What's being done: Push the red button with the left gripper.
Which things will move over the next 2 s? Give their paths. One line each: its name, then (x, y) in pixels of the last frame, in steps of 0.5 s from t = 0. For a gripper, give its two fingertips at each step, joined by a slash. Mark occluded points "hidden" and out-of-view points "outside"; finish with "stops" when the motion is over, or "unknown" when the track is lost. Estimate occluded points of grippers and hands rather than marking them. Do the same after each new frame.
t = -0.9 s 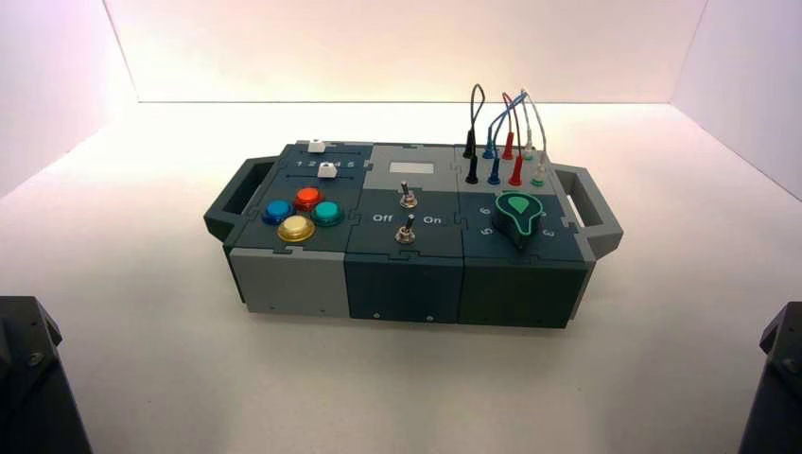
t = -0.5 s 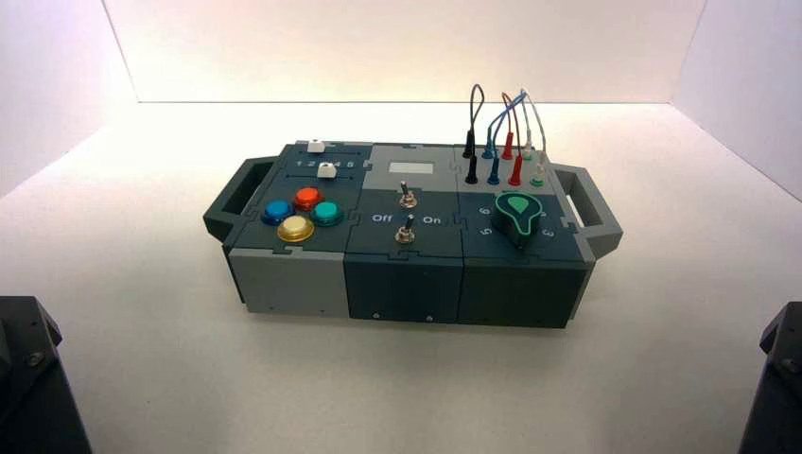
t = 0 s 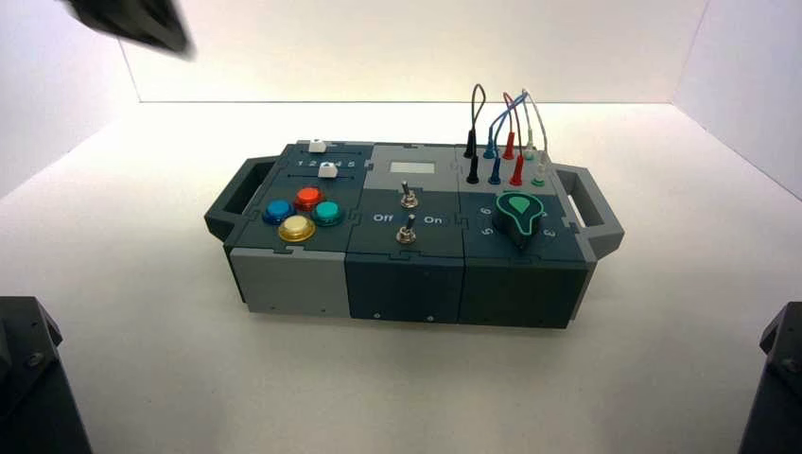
robot's left gripper: (185, 55)/(185, 55) (280, 146)/(280, 146) (307, 182)/(307, 182) (309, 195)/(309, 195) (283, 200)/(283, 200)

